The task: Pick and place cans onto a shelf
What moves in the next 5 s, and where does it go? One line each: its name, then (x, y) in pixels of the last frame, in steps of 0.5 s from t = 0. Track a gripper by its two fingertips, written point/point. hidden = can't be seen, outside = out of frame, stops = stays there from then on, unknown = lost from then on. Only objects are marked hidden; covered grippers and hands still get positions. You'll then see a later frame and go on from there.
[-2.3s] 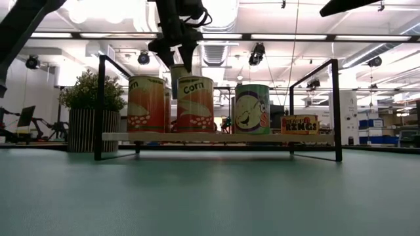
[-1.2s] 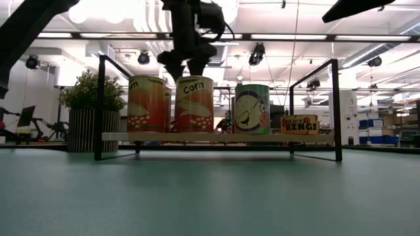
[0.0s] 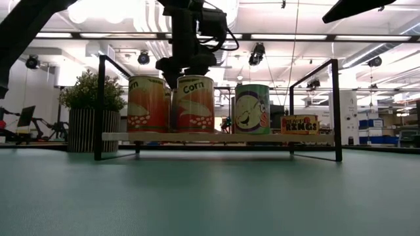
robot's left gripper: (180, 97)/(193, 98) (180, 97)/(194, 98) (181, 97)/(195, 97) (181, 97)/(197, 97) (194, 69)/(209, 67) (225, 36)/(225, 36) (216, 2)/outside (174, 8)/(175, 8) (138, 8)/(139, 7) stops
robot's right gripper: (325, 17)/(325, 17) (325, 17)/(325, 17) (325, 17)/(325, 17) (325, 17)/(325, 17) (325, 17)/(325, 17) (325, 17)/(325, 17) (317, 12)/(316, 12) (256, 27)/(256, 27) (200, 48)/(200, 48) (206, 88)/(206, 88) (205, 99)/(205, 99)

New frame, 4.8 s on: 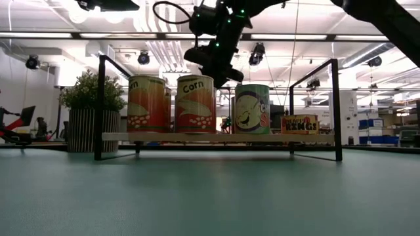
food can with pale yellow top: (188, 113) (188, 113) (185, 113) (182, 113) (178, 113) (174, 113) (171, 113) (171, 113) (171, 113) (169, 113) (165, 113)
robot's right gripper: (205, 99)/(206, 99) (204, 102)/(204, 102) (193, 101)/(193, 101) (194, 96)/(194, 96) (176, 85)/(176, 85) (171, 96)/(171, 96) (163, 99)/(163, 99) (170, 86)/(170, 86) (190, 96)/(190, 96) (180, 97)/(180, 97) (175, 94)/(175, 94)

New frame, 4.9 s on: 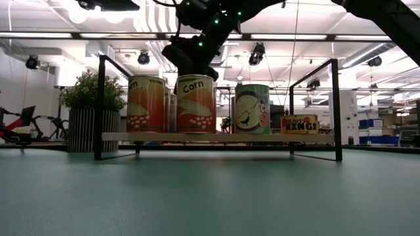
robot's right gripper: (176, 94)/(176, 94) (171, 80)/(171, 80) (186, 98)/(186, 98) (175, 96)/(175, 96) (174, 76)/(174, 76) (162, 58)/(162, 58) (168, 70)/(168, 70) (157, 67)/(157, 67) (136, 46)/(136, 46) (140, 45)/(140, 45) (158, 68)/(158, 68)

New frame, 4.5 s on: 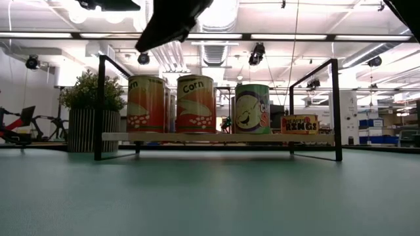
robot's right gripper: (140, 45)/(140, 45) (158, 68)/(158, 68) (159, 70)/(159, 70) (161, 75)/(161, 75) (153, 75)/(153, 75) (146, 67)/(146, 67) (146, 77)/(146, 77) (146, 81)/(146, 81) (143, 75)/(143, 75) (159, 49)/(159, 49) (201, 61)/(201, 61)

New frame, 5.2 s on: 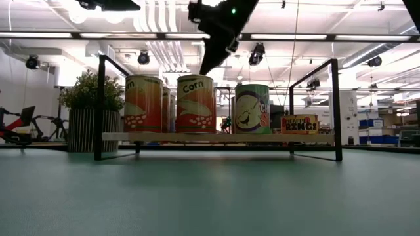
robot's left gripper: (138, 8)/(139, 8) (138, 8)/(139, 8) (138, 8)/(139, 8) (138, 8)/(139, 8) (138, 8)/(139, 8) (138, 8)/(139, 8) (142, 13)/(143, 12) outside (88, 6)/(84, 4) (81, 17)/(77, 15) (84, 33)/(81, 31)
robot's right gripper: (203, 74)/(203, 74) (198, 92)/(198, 92) (195, 92)/(195, 92) (194, 90)/(194, 90) (194, 74)/(194, 74) (211, 50)/(211, 50) (256, 15)/(256, 15) (300, 23)/(300, 23) (318, 31)/(318, 31) (325, 36)/(325, 36) (332, 37)/(332, 37)

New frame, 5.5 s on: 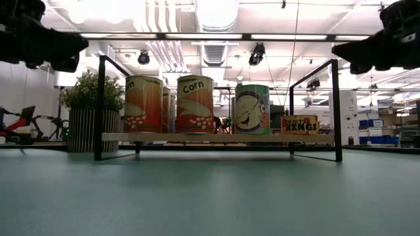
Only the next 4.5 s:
robot's left gripper: (85, 45)/(82, 44) (87, 38)/(83, 37) stops
robot's right gripper: (331, 57)/(331, 57) (333, 65)/(333, 65) stops

